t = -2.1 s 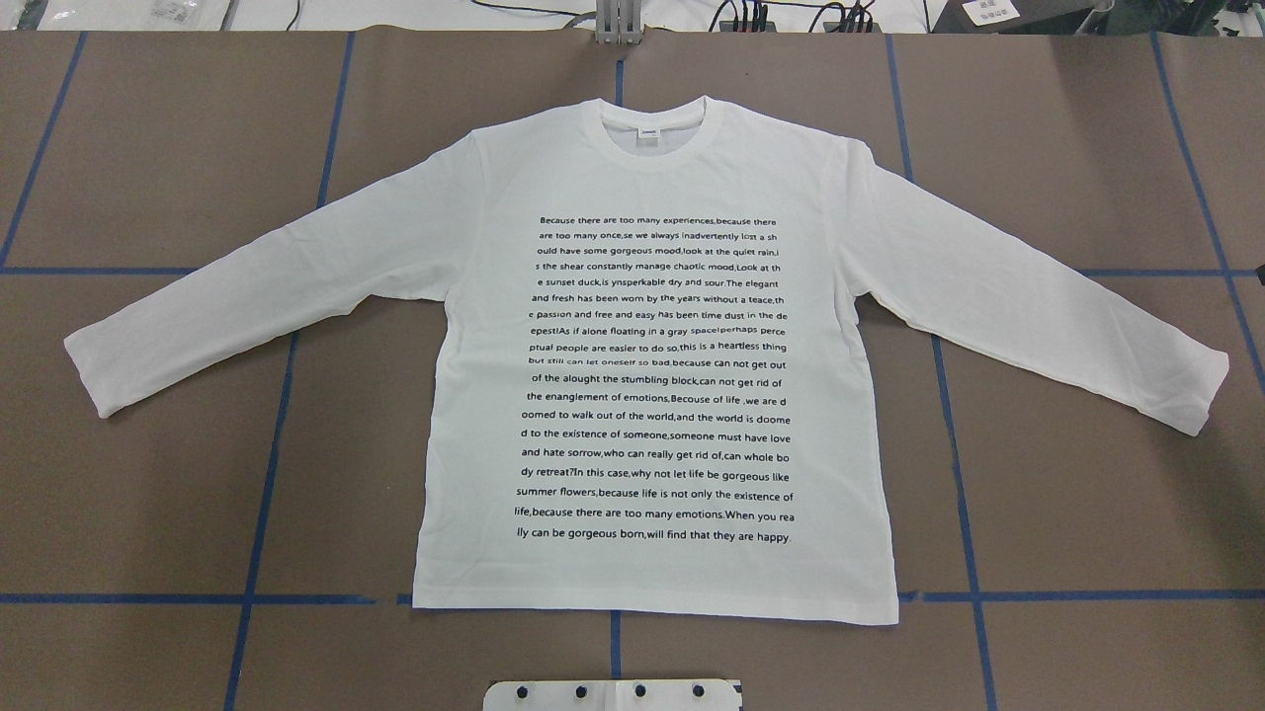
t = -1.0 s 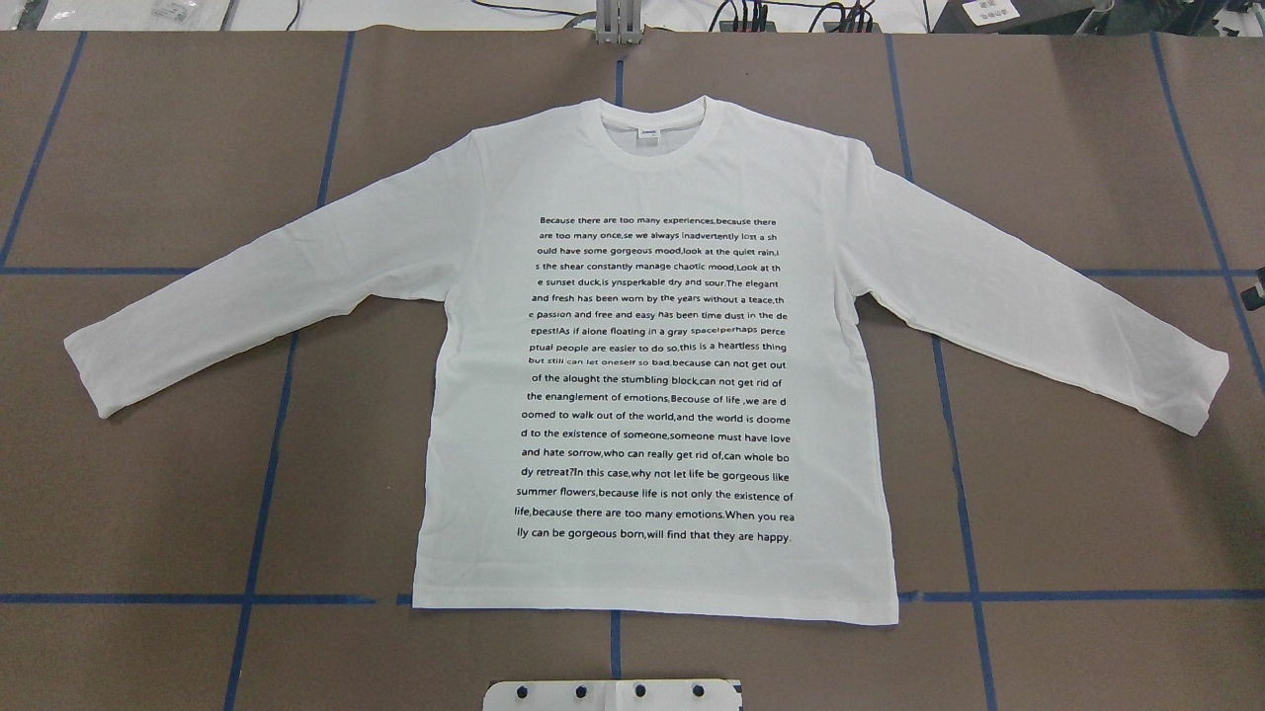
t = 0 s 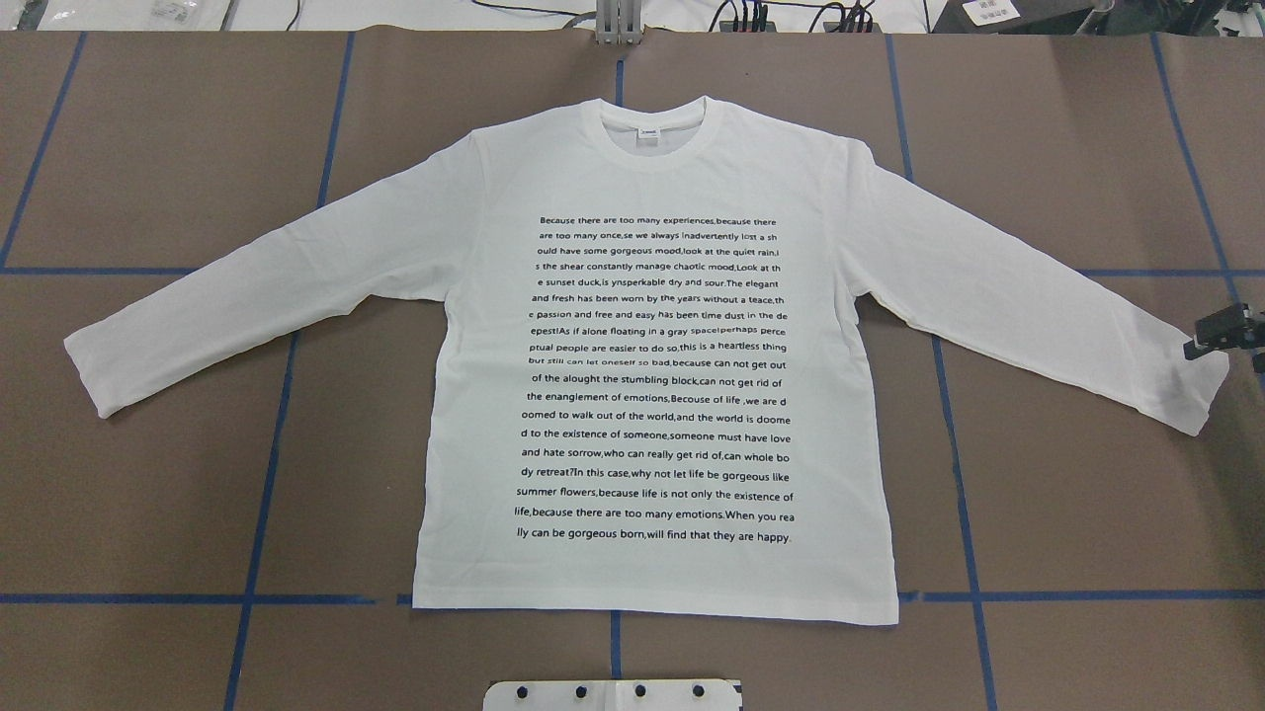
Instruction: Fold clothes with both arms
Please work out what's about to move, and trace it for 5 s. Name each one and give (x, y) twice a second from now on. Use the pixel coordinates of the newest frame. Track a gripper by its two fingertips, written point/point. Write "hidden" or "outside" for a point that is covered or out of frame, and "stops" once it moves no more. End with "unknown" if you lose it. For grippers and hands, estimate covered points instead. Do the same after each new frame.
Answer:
white long-sleeve shirt: (650, 357) (650, 357) (650, 357) (650, 357) (650, 357) (645, 357) (631, 357) (618, 360) (608, 363) stops
robot's right gripper: (1186, 353)/(1251, 365) (1188, 349)/(1249, 360) (1193, 354)/(1240, 363) (1201, 350)/(1205, 351) (1188, 335)/(1189, 335) (1104, 282)/(1105, 283) (907, 159)/(908, 160) (713, 153)/(714, 154) (541, 237)/(542, 238) (499, 242)/(501, 242) (480, 252)/(489, 256)

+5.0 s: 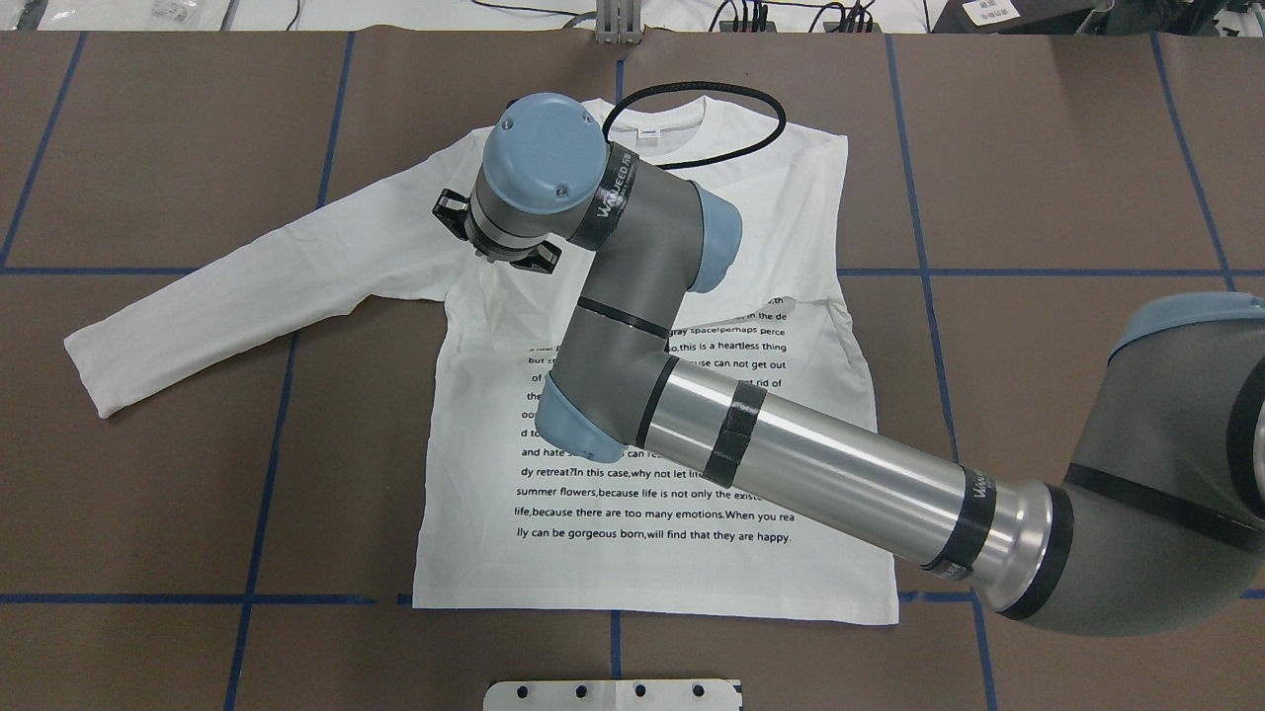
robot's left gripper: outside outside outside/(24, 274) (14, 302)/(65, 312) (49, 331)/(87, 338) (52, 329)/(90, 338) (61, 330)/(97, 339) (68, 336)/(87, 341) (83, 336)/(83, 336) (91, 328)/(92, 328) (141, 296)/(141, 296)
robot's right gripper: (479, 252)/(489, 257) (445, 245)/(486, 267) (595, 217)/(660, 258) (811, 183)/(875, 221) (864, 186)/(927, 222) (868, 188)/(932, 224) (871, 189)/(935, 225) (871, 189)/(935, 224) (871, 187)/(935, 223) (875, 183)/(939, 219) (898, 185)/(961, 223)

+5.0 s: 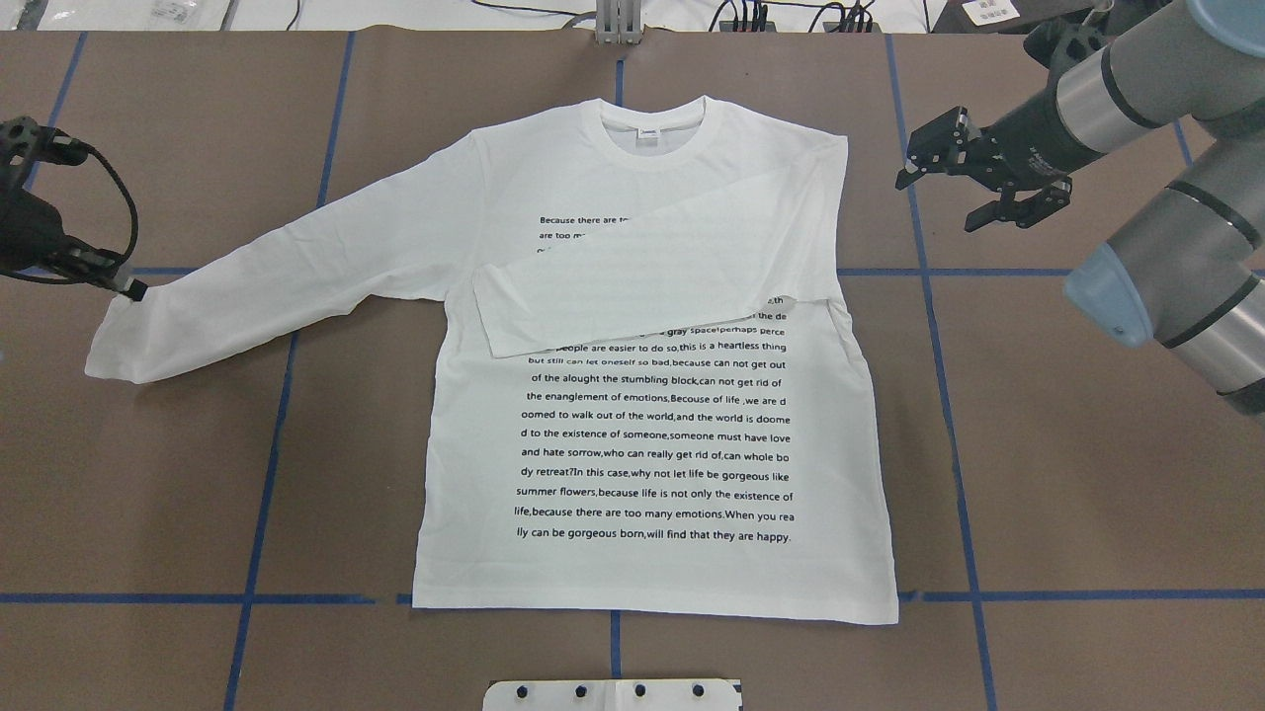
white long-sleeve shirt: (609, 363) (621, 363) (632, 364) (649, 368) (653, 372) stops
robot's left gripper: (144, 295)/(144, 295) (306, 282)/(306, 282) (501, 252)/(502, 252) (684, 242)/(684, 242) (803, 294)/(803, 294) (843, 319)/(844, 319) (858, 313)/(859, 313) (858, 310)/(891, 301) (791, 299)/(861, 277) (610, 300)/(676, 286) (497, 309)/(560, 298)
robot's right gripper: (899, 185)/(962, 224) (924, 185)/(987, 224) (1022, 190)/(1085, 225) (1109, 216)/(1171, 245) (1116, 216)/(1178, 246) (1117, 216)/(1179, 246) (1117, 216)/(1179, 246) (1116, 215)/(1178, 246) (1059, 232)/(1122, 269) (915, 323)/(979, 371) (853, 459)/(914, 515)

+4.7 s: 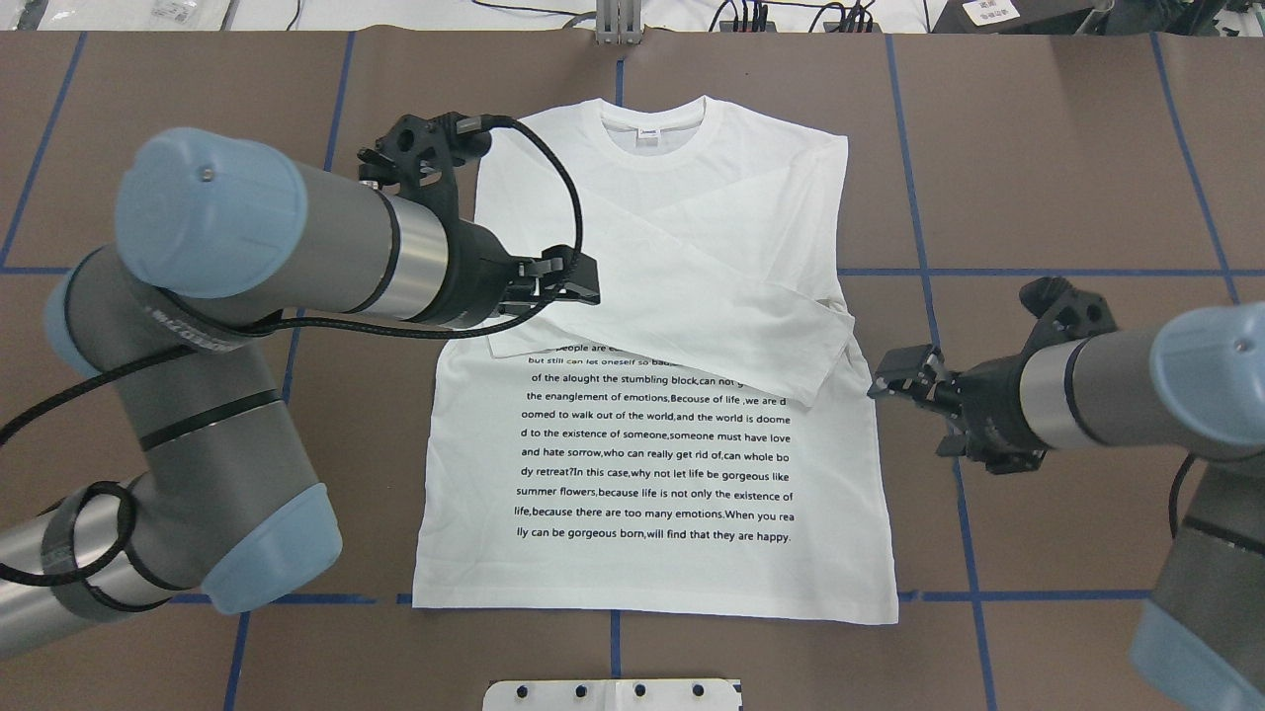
robot's left gripper: (535, 305)/(598, 294) (489, 310)/(552, 299) (478, 315)/(544, 304) (477, 317)/(543, 306) (476, 317)/(543, 305) (473, 310)/(540, 298) (451, 324)/(518, 312) (395, 496)/(458, 480) (403, 617)/(460, 599) (402, 617)/(453, 600) (401, 614)/(448, 600)
robot's right gripper: (875, 390)/(939, 441) (853, 510)/(911, 570) (857, 561)/(911, 618) (859, 582)/(912, 634) (863, 596)/(912, 643) (879, 615)/(891, 626) (879, 625)/(880, 626) stops

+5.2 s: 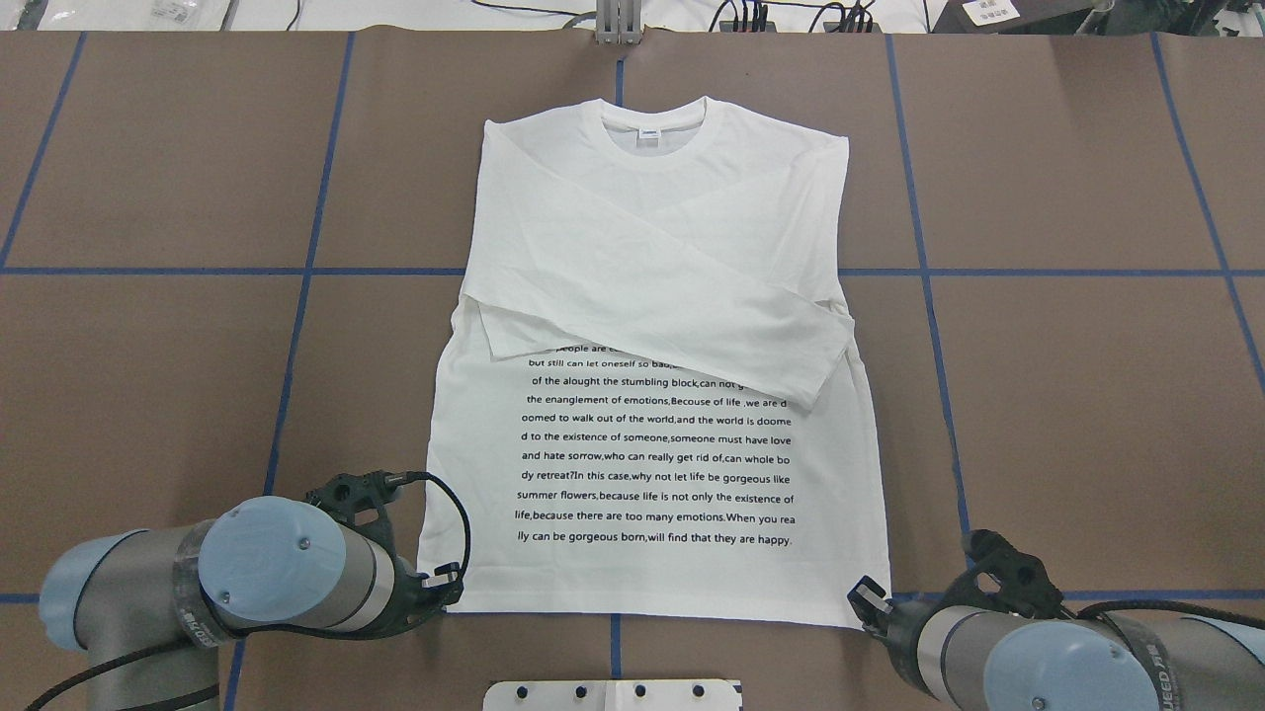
white long-sleeve shirt: (656, 375) (647, 396) (637, 416) (624, 441) (623, 416) (623, 358) (626, 315) (626, 295) (621, 275) stops
robot's left gripper: (404, 614)/(445, 601) (426, 604)/(427, 604) (393, 655)/(393, 655) outside (400, 601)/(401, 601) (419, 413)/(420, 413) (397, 279)/(397, 278) (424, 197)/(425, 197) (429, 155)/(429, 155) (421, 161)/(422, 161) (409, 165)/(428, 159)
robot's right gripper: (871, 622)/(872, 623) (870, 622)/(871, 624) (862, 649)/(864, 651) (857, 674)/(858, 675) (829, 572)/(830, 573) (822, 383)/(823, 384) (838, 239)/(840, 240) (817, 175)/(818, 176) (804, 165)/(805, 166) (810, 172)/(811, 172) (794, 161)/(815, 176)

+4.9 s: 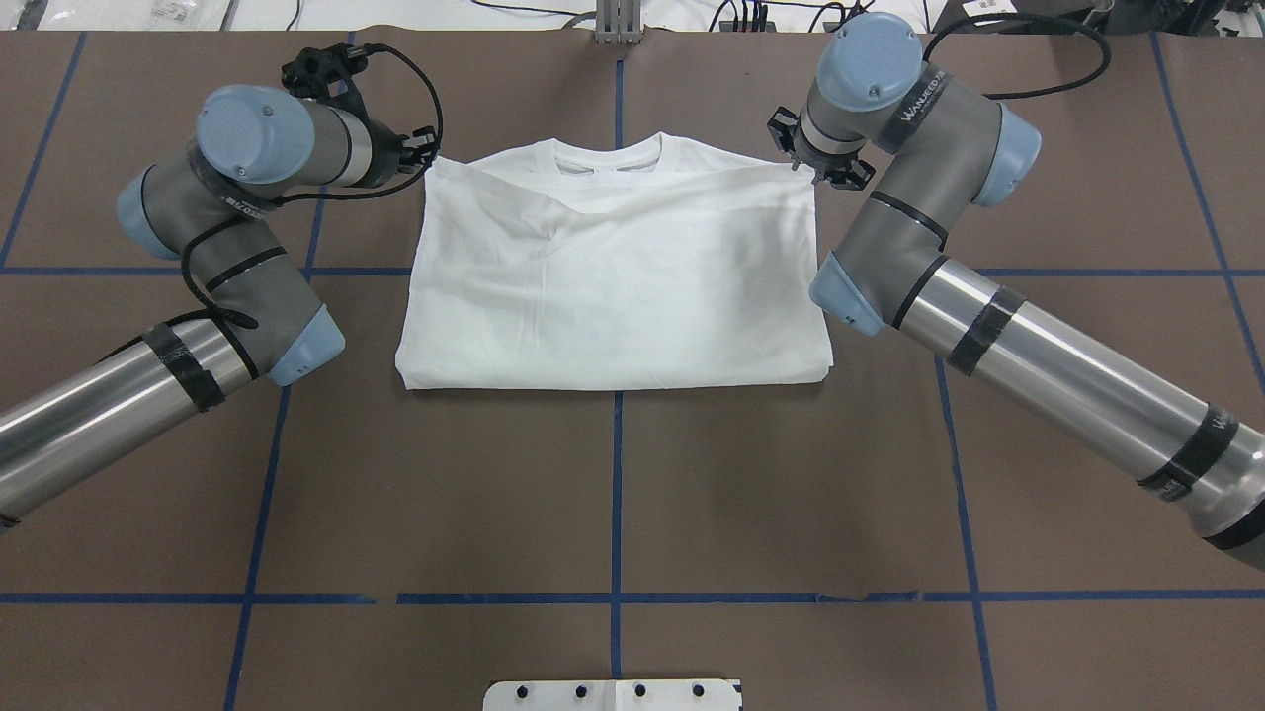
white long-sleeve shirt: (617, 271) (617, 271) (617, 271) (617, 271) (617, 271) (617, 271) (638, 288) (719, 399) (756, 460) (769, 486) (769, 486)
robot's left gripper: (416, 164)/(424, 161) (398, 162)/(433, 151) (399, 158)/(435, 146) (397, 160)/(434, 147) (396, 160)/(433, 148) (395, 160)/(432, 148) (406, 162)/(442, 150) (413, 229)/(453, 212) (443, 360)/(509, 331) (480, 468)/(543, 433) (490, 474)/(544, 444)
robot's right gripper: (803, 168)/(811, 174) (774, 158)/(819, 193) (782, 270)/(828, 318) (793, 335)/(835, 382) (799, 348)/(833, 387) (816, 367)/(817, 368) (842, 410)/(843, 411) (878, 582)/(879, 582) (904, 708)/outside (835, 493)/(894, 548) (814, 361)/(872, 421)

